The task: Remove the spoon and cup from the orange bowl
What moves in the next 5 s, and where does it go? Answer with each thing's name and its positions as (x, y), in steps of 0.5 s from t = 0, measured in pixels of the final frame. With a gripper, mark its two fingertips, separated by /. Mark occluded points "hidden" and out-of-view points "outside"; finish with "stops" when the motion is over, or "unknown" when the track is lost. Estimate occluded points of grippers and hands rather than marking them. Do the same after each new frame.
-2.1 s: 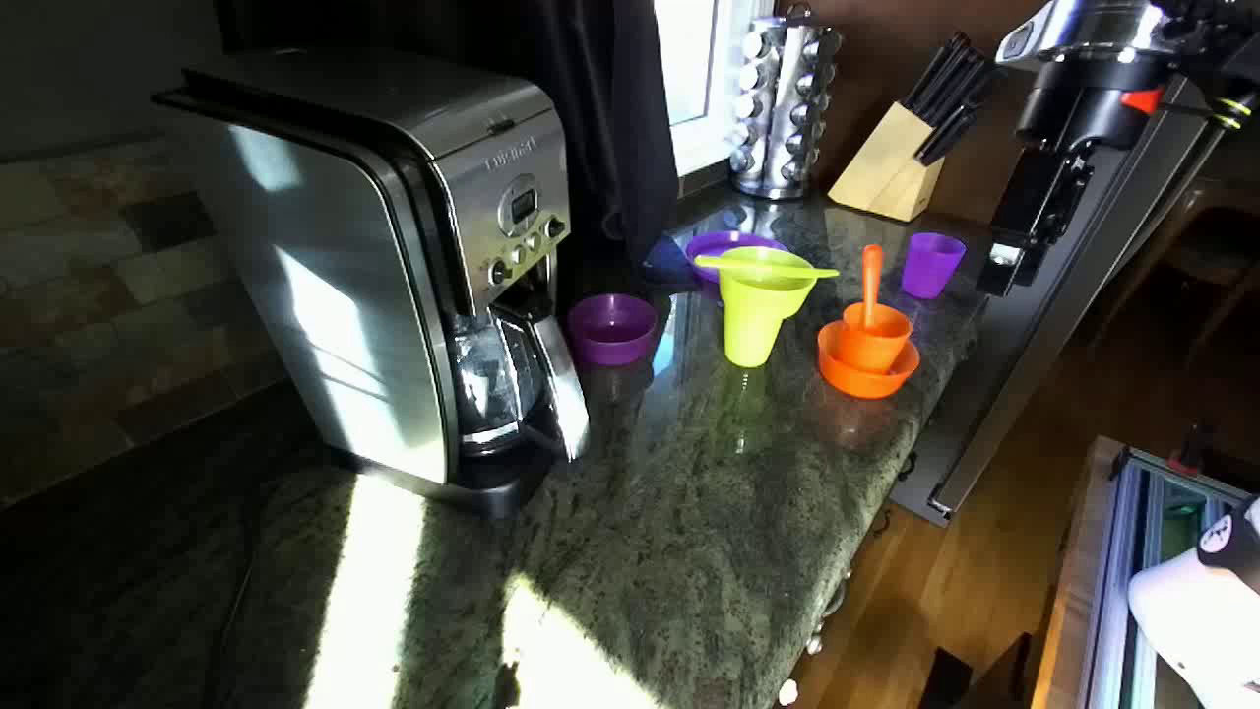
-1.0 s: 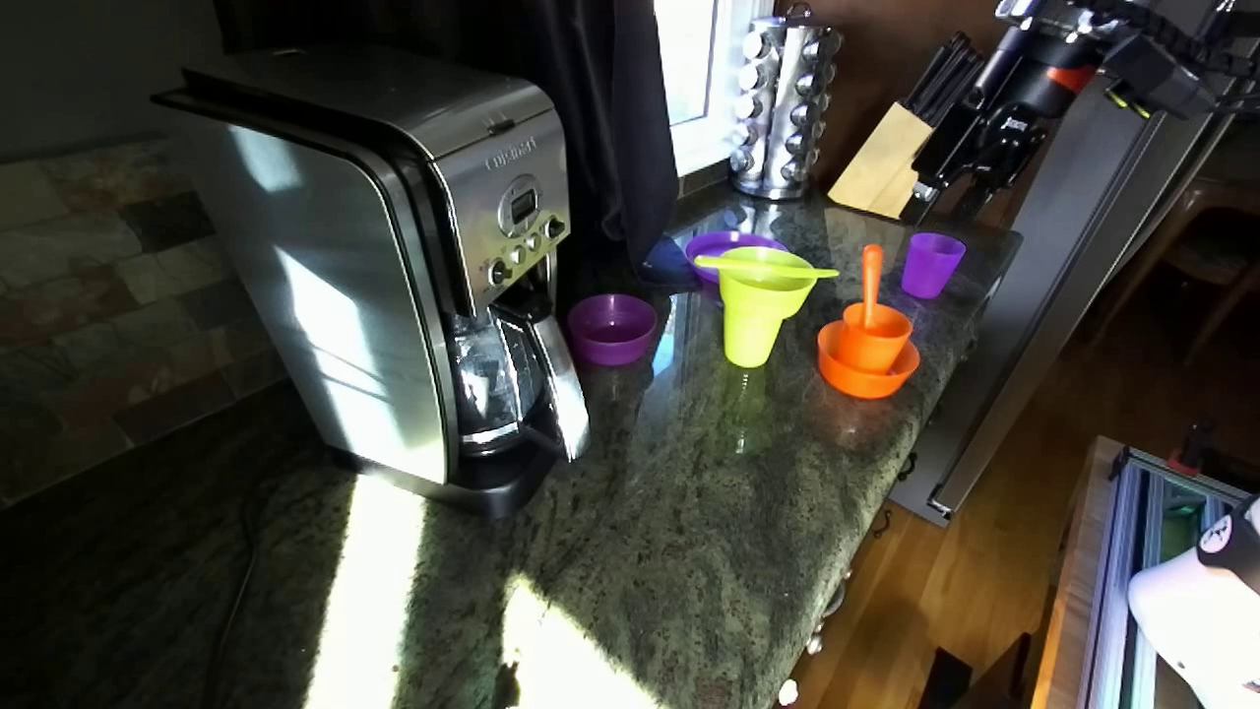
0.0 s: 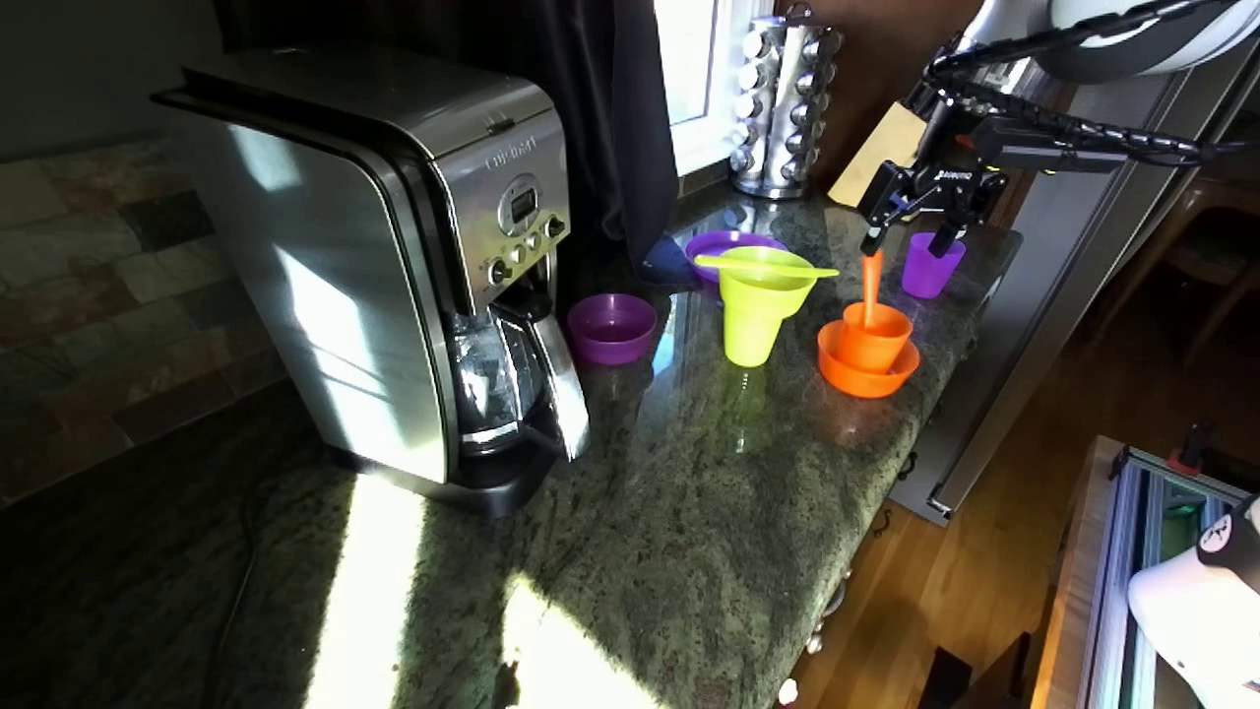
orange plastic spoon: (868, 309) (868, 309) (869, 310) (870, 311) (868, 293) (864, 269) (908, 215) (948, 200) (946, 201) (941, 204) (925, 230)
gripper: (932, 254)/(870, 255) (917, 260)/(856, 259) (898, 272)/(857, 272) (875, 277)/(868, 277) (869, 268)/(863, 268) (870, 219)/(863, 219) (911, 159)/(905, 158) (940, 153)/(935, 155) (941, 151)/(936, 153) (935, 157)/(932, 159) (903, 202)/(900, 205)

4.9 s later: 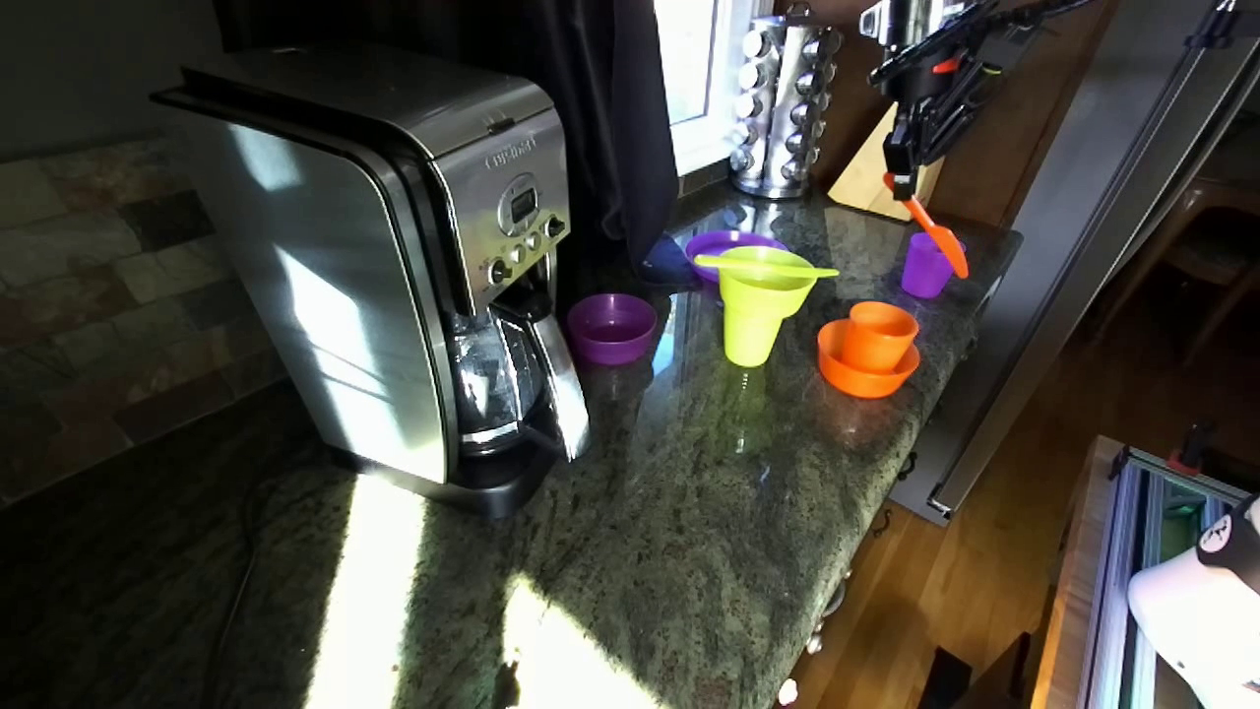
orange plastic spoon: (927, 225) (908, 261) (880, 284) (863, 286) (851, 302) (847, 311) stops
gripper: (906, 194)/(904, 197) (885, 233)/(883, 236) (860, 256)/(858, 259) (839, 261)/(836, 264) (837, 259)/(826, 269) (848, 242)/(822, 263) (939, 207)/(910, 230) (997, 180)/(973, 206) (996, 184)/(975, 210) (999, 214)/(1007, 234) (952, 254)/(961, 276)

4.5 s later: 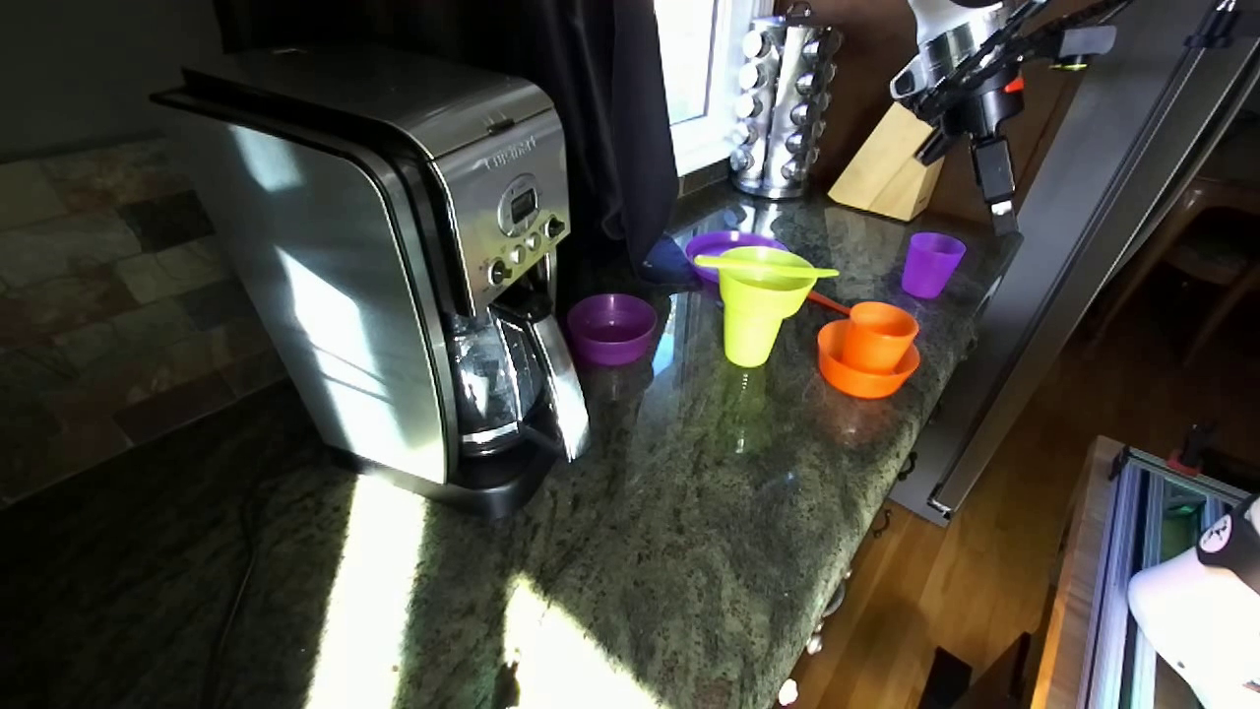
orange plastic cup: (876, 341) (876, 341) (876, 341) (876, 341) (873, 340) (869, 337) (872, 313) (878, 273) (885, 232) (861, 235) (848, 263)
gripper: (1000, 212)/(1006, 232) (956, 252)/(965, 274) (908, 268)/(912, 294) (885, 283)/(884, 309) (876, 308)/(875, 317) (873, 313)/(873, 314) (875, 306)/(875, 307) (897, 275)/(897, 276) (899, 206)/(899, 206) (873, 211)/(872, 212) (862, 242)/(861, 243)

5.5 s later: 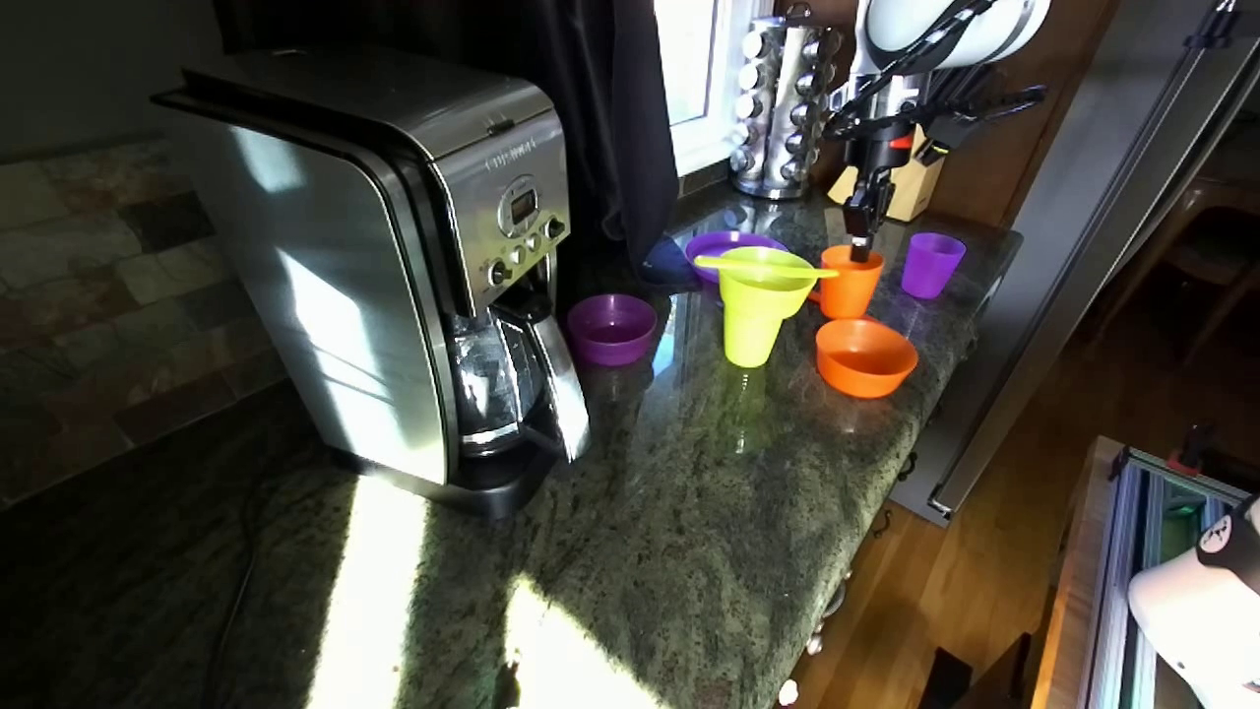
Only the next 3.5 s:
gripper: (862, 259)/(861, 260) (858, 268)/(857, 269) (858, 262)/(845, 271) (863, 244)/(837, 261) (893, 217)/(885, 234) (913, 192)/(929, 211) (922, 183)/(950, 202) (922, 172)/(951, 190)

